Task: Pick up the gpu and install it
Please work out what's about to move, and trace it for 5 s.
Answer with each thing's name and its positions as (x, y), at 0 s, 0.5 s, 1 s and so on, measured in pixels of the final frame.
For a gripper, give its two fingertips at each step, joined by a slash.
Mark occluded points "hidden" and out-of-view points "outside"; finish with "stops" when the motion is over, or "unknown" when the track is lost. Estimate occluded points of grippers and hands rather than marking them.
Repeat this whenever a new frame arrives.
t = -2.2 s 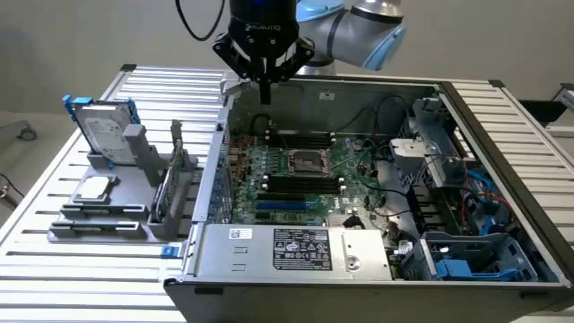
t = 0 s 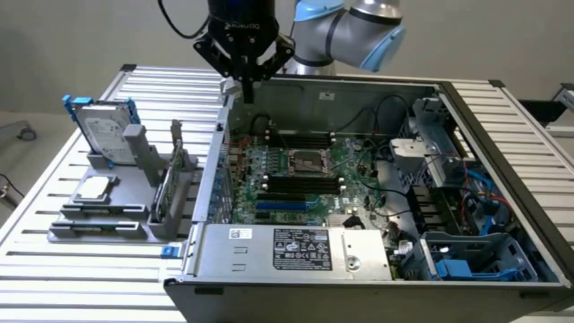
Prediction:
gripper: (249, 99)/(248, 99) (233, 98)/(233, 98) (217, 97)/(217, 97) (201, 96)/(200, 96) (185, 95)/(185, 95) (170, 95)/(170, 95) (155, 95)/(155, 95) (149, 97)/(149, 97) stops

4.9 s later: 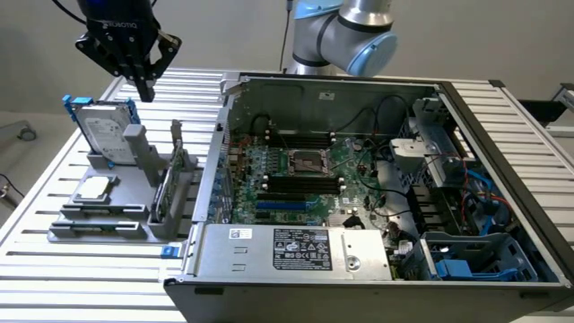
gripper: (149, 99)/(148, 99) (149, 99)/(148, 99) (156, 99)/(142, 99) (158, 103)/(140, 103) (160, 108)/(142, 108) (161, 113)/(144, 113) (163, 118)/(145, 117) (164, 122)/(147, 122) (165, 127)/(148, 127) (166, 132)/(149, 132) (167, 137)/(151, 137)

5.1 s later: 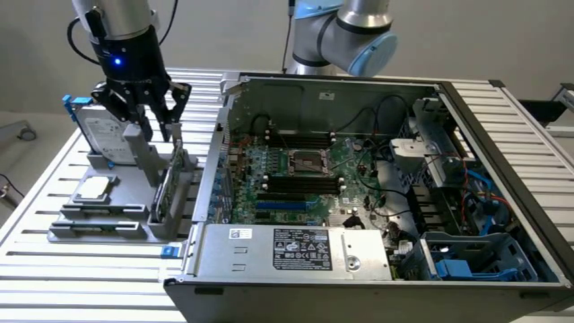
gripper: (167, 139)/(151, 138) (168, 145)/(151, 145) (168, 151)/(152, 151) (169, 157)/(153, 157) (169, 163)/(153, 163) (170, 169)/(154, 169) (172, 174)/(156, 175) (173, 178)/(157, 178) stops

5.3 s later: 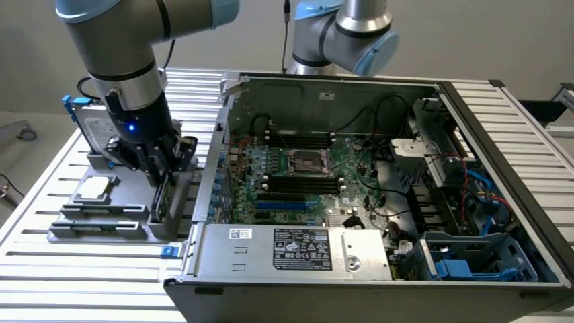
graphics card: (168, 182) (167, 182) (167, 182) (167, 182) (167, 182) (166, 182) (165, 180) (164, 176) (162, 172) (161, 168) (158, 160)
gripper: (175, 182)/(159, 182) (172, 182)/(162, 182) (172, 182)/(162, 182) (172, 182)/(162, 182) (171, 182)/(161, 182) (171, 182)/(161, 182) (171, 181)/(161, 182) (170, 177)/(160, 177) (168, 172)/(157, 172) (166, 165)/(155, 165) (162, 156)/(151, 156)

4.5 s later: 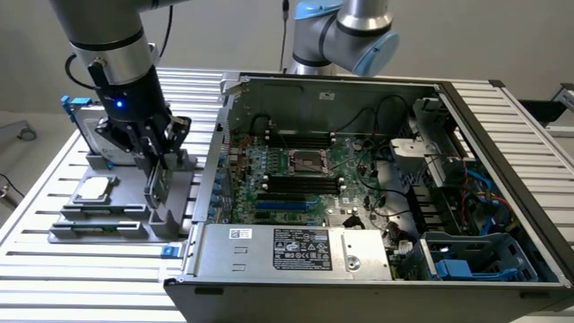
graphics card: (161, 168) (158, 160) (156, 152) (153, 144) (159, 137) (169, 131) (179, 126) (190, 120) (205, 115) (220, 114) (239, 116)
gripper: (166, 165)/(155, 165) (162, 156)/(151, 156) (159, 146)/(148, 146) (156, 136)/(145, 136) (161, 129)/(149, 129) (169, 119)/(157, 119) (182, 112)/(170, 111) (198, 106)/(185, 106) (214, 101)/(201, 100) (231, 101)/(218, 100) (248, 103)/(235, 103)

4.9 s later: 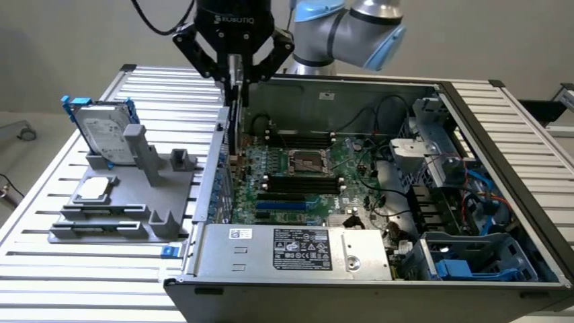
graphics card: (235, 115) (254, 118) (272, 124) (289, 130) (304, 135) (316, 139) (320, 141) (324, 143) stops
gripper: (244, 103)/(232, 102) (261, 107)/(249, 107) (278, 112)/(265, 112) (294, 117)/(282, 117) (309, 122)/(297, 122) (320, 127)/(309, 127) (328, 131)/(317, 130) stops

